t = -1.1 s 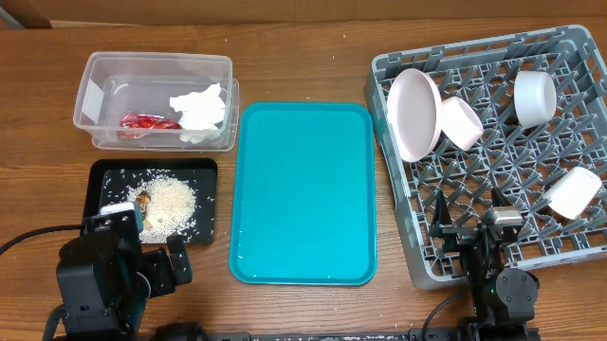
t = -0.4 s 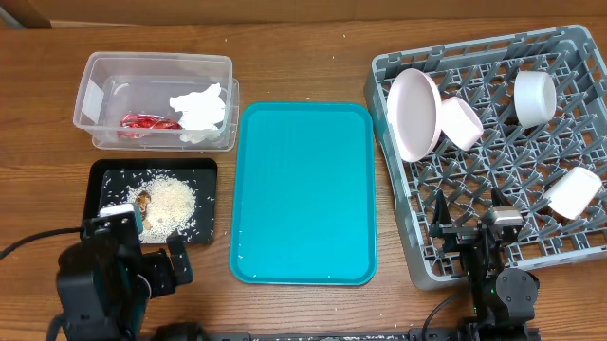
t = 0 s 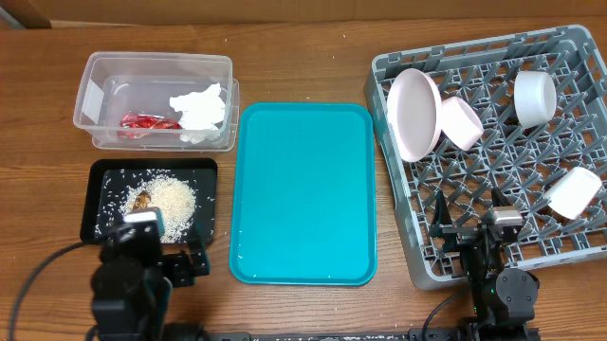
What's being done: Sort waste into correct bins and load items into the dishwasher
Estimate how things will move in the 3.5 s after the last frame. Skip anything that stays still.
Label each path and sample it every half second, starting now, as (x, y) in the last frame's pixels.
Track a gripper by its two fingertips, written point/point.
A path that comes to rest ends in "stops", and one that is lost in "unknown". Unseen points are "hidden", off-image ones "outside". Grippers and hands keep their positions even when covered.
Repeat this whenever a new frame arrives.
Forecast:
robot's left gripper: (140, 230)/(197, 224) (174, 205)/(224, 208) (171, 200)/(221, 201) stops

